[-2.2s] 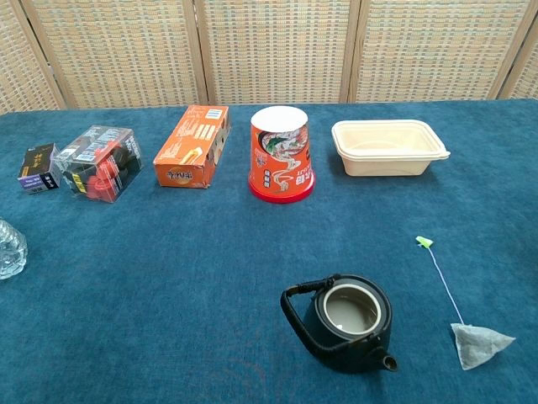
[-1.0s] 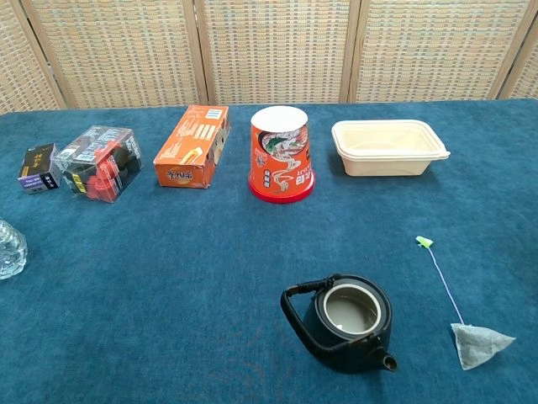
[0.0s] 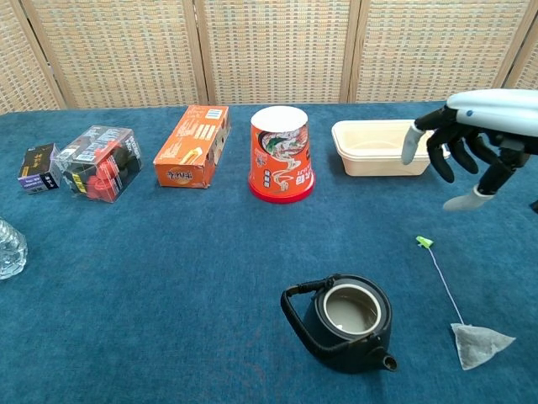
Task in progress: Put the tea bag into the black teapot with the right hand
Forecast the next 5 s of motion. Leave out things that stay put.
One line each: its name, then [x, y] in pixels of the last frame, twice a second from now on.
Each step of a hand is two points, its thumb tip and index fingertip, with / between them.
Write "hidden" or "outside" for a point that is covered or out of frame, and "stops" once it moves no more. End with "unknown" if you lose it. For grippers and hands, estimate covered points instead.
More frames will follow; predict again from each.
five-fingered robot hand: [446, 207]/[406, 162] [430, 219]/[402, 187] [434, 235]/[413, 208] [434, 243]/[421, 221] [432, 243]/[423, 226] [433, 247]/[426, 231] [434, 249]/[427, 235] [433, 250]/[427, 236] [432, 250]/[424, 236] stops

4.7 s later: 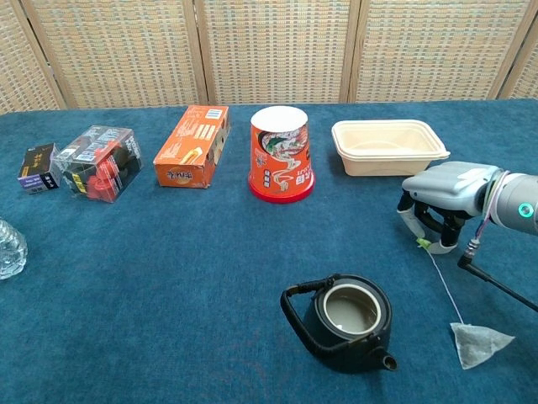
tea bag with green tag: [477, 343] [477, 343] [477, 343] [472, 336] [471, 331] [467, 316] [430, 249] [442, 281] [419, 270] [374, 283] [391, 324]
five-fingered robot hand: [429, 249]/[422, 237] [428, 248]/[422, 236] [428, 247]/[423, 235] [427, 236]/[427, 228] [433, 224]/[435, 217] [448, 199]/[452, 191] [478, 167]/[486, 157] [475, 158]/[486, 146] [466, 156]/[479, 142] [451, 159]/[467, 144] [434, 167]/[449, 151]

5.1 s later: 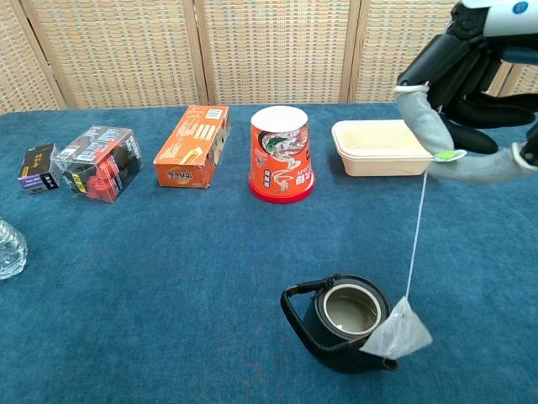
tea bag with green tag: [398, 333] [382, 261] [388, 339] [380, 328] [358, 298] stops
five-fingered robot hand: [430, 169]/[446, 152] [428, 187]/[442, 171] [413, 210]/[424, 195] [402, 191]/[412, 177] [394, 193]/[403, 179] [395, 213]/[404, 200] [410, 232]/[420, 221] [425, 224]/[418, 222] [429, 191]/[375, 212] [425, 204]/[360, 236] [415, 236]/[362, 269]

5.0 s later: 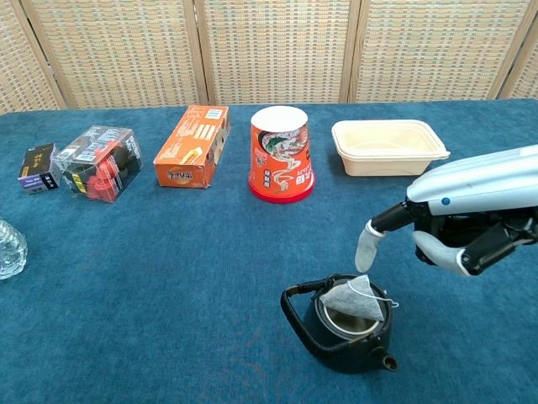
tea bag with green tag: [355, 299] [355, 299] [354, 303] [348, 309] [349, 306] [349, 307] [351, 311] [351, 314] [353, 315] [357, 321] [356, 321]
five-fingered robot hand: [415, 236]/[362, 269] [407, 245]/[361, 278] [416, 265]/[372, 295] [406, 276]/[364, 305] [404, 268]/[360, 299] [399, 272]/[358, 303] [399, 280]/[359, 307] [404, 287]/[363, 312] [412, 288]/[369, 314] [414, 295]/[373, 319] [413, 256]/[368, 279]

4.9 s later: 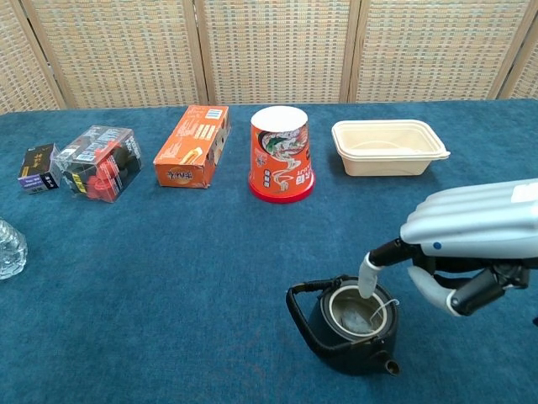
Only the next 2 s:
five-fingered robot hand: [411, 270]/[366, 295] [420, 199]/[377, 214] [449, 144]/[421, 125] [491, 130]/[474, 82] outside

